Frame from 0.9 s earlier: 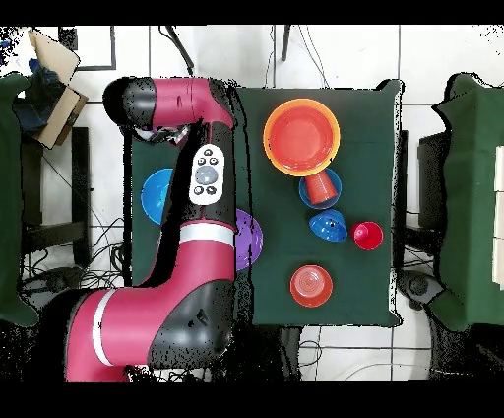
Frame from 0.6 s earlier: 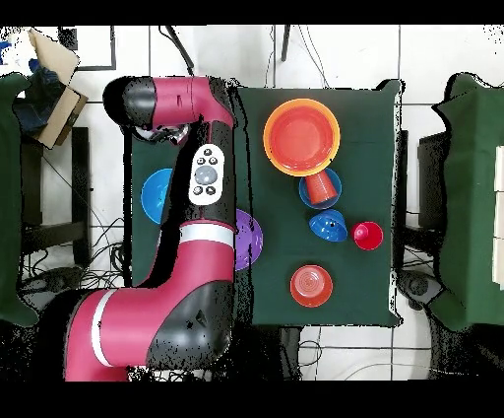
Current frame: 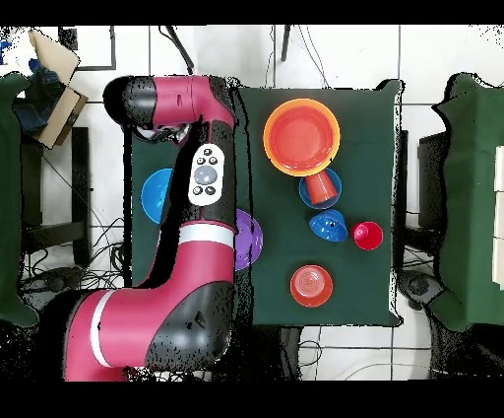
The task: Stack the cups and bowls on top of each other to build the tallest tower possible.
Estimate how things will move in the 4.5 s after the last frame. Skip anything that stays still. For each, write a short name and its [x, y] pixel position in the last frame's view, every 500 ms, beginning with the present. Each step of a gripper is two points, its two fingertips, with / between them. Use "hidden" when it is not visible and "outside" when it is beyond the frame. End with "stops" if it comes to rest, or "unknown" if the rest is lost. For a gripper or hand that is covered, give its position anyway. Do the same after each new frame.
gripper: [178, 123]/[189, 134] [177, 124]/[188, 135] [170, 123]/[182, 134] [161, 126]/[173, 137] [143, 142]/[156, 153] [142, 144]/[154, 154] [152, 138]/[164, 148] [158, 146]/[170, 157] [170, 159]/[181, 168] [165, 165]/[176, 174]

